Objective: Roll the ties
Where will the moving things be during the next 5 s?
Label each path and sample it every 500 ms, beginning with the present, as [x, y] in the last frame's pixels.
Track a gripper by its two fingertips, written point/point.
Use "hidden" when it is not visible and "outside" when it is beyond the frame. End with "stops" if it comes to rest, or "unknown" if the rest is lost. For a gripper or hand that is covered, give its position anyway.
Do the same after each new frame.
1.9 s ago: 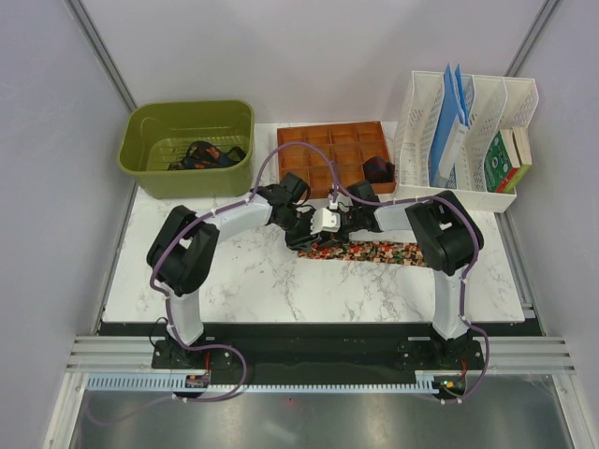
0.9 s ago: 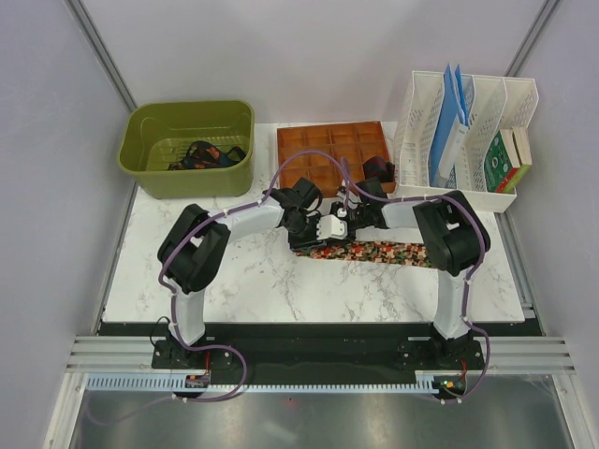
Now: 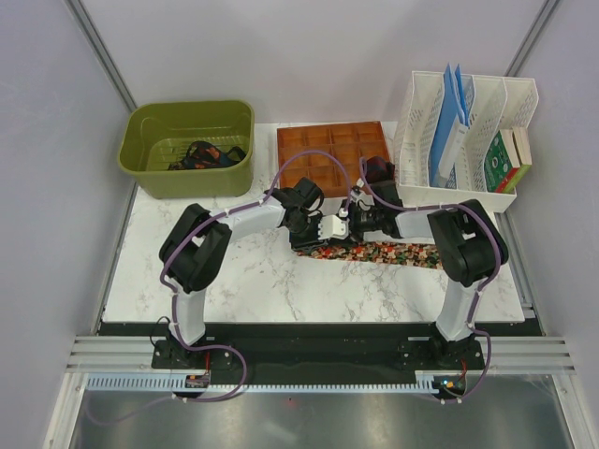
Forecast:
robot's left gripper: [310, 244]/[310, 254] [311, 243]/[311, 254] [299, 224]/[302, 250] [289, 207]/[297, 233] [306, 232]/[307, 259] [314, 237]/[312, 256] [313, 237]/[311, 256] [311, 236]/[309, 255] [305, 235]/[303, 256] [302, 233]/[301, 252] [308, 236]/[307, 247]
robot's right gripper: [320, 236]/[327, 244] [323, 246]/[323, 246] [327, 247]/[327, 247] [326, 248]/[326, 248] [325, 248]/[325, 248] stops

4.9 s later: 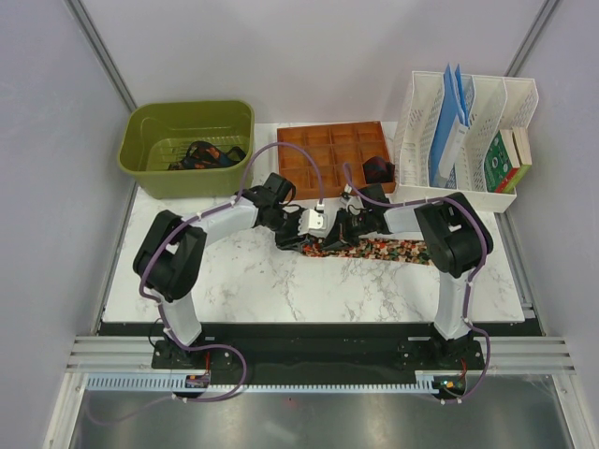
multicolored patterned tie: [375, 250] [376, 249] [376, 249] [378, 248] [387, 245] [391, 243] [392, 242] [392, 242] [393, 241] [390, 240] [387, 241]
robot's left gripper: [304, 238]/[303, 250] [324, 238]/[323, 248] [325, 239]/[324, 250] [326, 240]/[325, 248] [335, 242]/[334, 250] [338, 246]/[338, 253] [339, 246]/[339, 253] [340, 246]/[340, 253] [339, 245]/[337, 265] [328, 244]/[329, 267] [316, 245]/[323, 268]
robot's right gripper: [322, 249]/[322, 249] [321, 249]/[321, 249] [321, 249]/[321, 249] [323, 247]/[324, 248] [334, 245]/[337, 248] [342, 243]/[349, 248] [343, 242]/[352, 248] [344, 242]/[350, 246] [349, 248]/[349, 248] [346, 249]/[346, 249] [344, 254]/[344, 254]

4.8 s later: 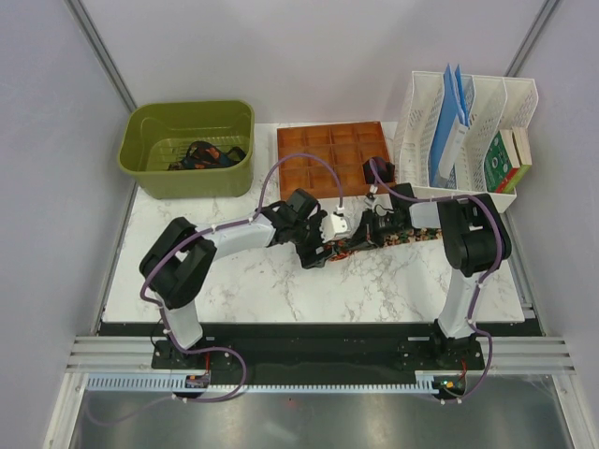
robot's left gripper: [319, 241]/[324, 265] [317, 245]/[324, 267] [327, 242]/[332, 262] [330, 249]/[331, 260] [325, 246]/[324, 262] [311, 244]/[311, 265] [319, 239]/[320, 252] [331, 240]/[332, 252] stops
robot's right gripper: [346, 250]/[346, 250] [341, 256]/[341, 256] [339, 256]/[339, 256] [337, 253]/[337, 253] [334, 254]/[334, 254] [331, 254]/[331, 254] [329, 253]/[329, 253] [327, 252]/[327, 252] [326, 250]/[327, 251] [329, 243]/[333, 248] [332, 244]/[336, 248]

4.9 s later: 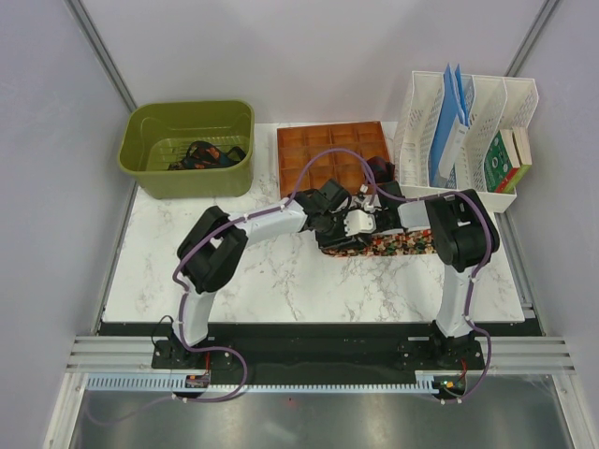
robot's left gripper: [334, 238]/[336, 250] [335, 241]/[336, 252] [336, 243]/[337, 253] [336, 243]/[337, 253] [336, 244]/[337, 254] [336, 244]/[337, 254] [325, 242]/[328, 261] [320, 243]/[323, 264] [335, 233]/[338, 256] [340, 245]/[340, 258] [339, 248]/[340, 256]
robot's right gripper: [332, 244]/[336, 248] [337, 245]/[341, 249] [340, 243]/[347, 247] [339, 239]/[345, 247] [338, 245]/[338, 245] [339, 246]/[339, 246] [345, 251]/[345, 251] [347, 252]/[347, 252] [347, 253]/[347, 253] stops

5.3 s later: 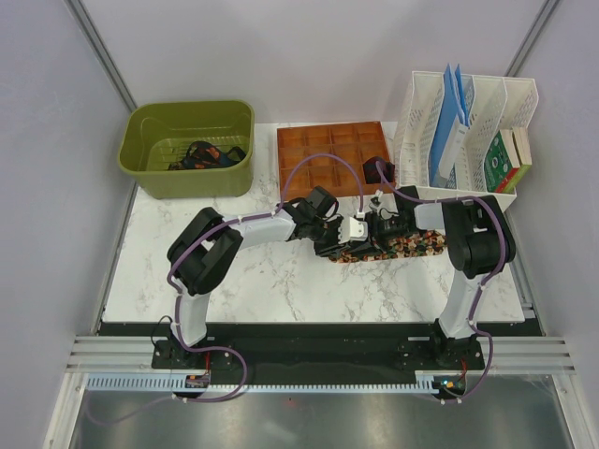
robot's left gripper: [340, 247]/[340, 256] [340, 247]/[340, 256] [333, 240]/[334, 258] [321, 239]/[322, 262] [323, 245]/[324, 258] [332, 246]/[333, 257] [332, 248]/[333, 259] [336, 248]/[336, 258] [339, 248]/[339, 258] [338, 248]/[338, 258] [329, 244]/[329, 266]
robot's right gripper: [349, 251]/[353, 255] [348, 250]/[351, 252] [350, 252]/[350, 252] [343, 255]/[343, 255] [336, 255]/[336, 255] [336, 255]/[336, 255] [336, 254]/[338, 255] [344, 248]/[352, 253] [351, 242]/[360, 248] [348, 247]/[348, 247] [347, 250]/[347, 250]

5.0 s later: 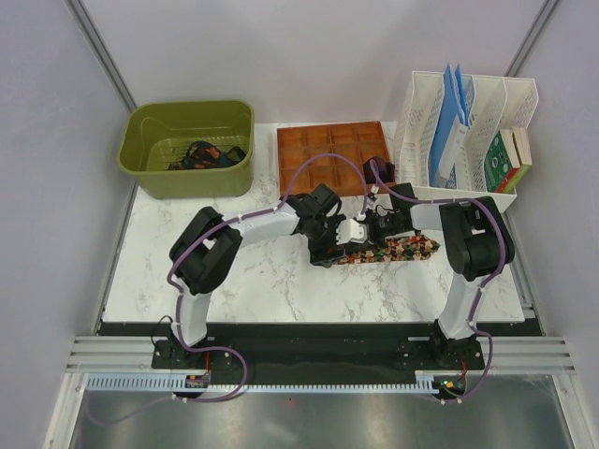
robot's left gripper: [329, 244]/[329, 266] [320, 241]/[323, 264] [330, 243]/[332, 259] [342, 245]/[343, 258] [340, 248]/[341, 260] [342, 252]/[342, 263] [343, 252]/[343, 263] [339, 249]/[340, 267] [329, 235]/[331, 262] [341, 243]/[342, 268] [341, 253]/[341, 263]
robot's right gripper: [347, 250]/[347, 250] [347, 251]/[347, 251] [344, 251]/[344, 251] [343, 252]/[343, 252] [342, 249]/[347, 252] [352, 247]/[360, 252] [352, 253]/[359, 258] [358, 257]/[358, 257] [360, 260]/[360, 260] [354, 260]/[354, 260] [345, 261]/[345, 261]

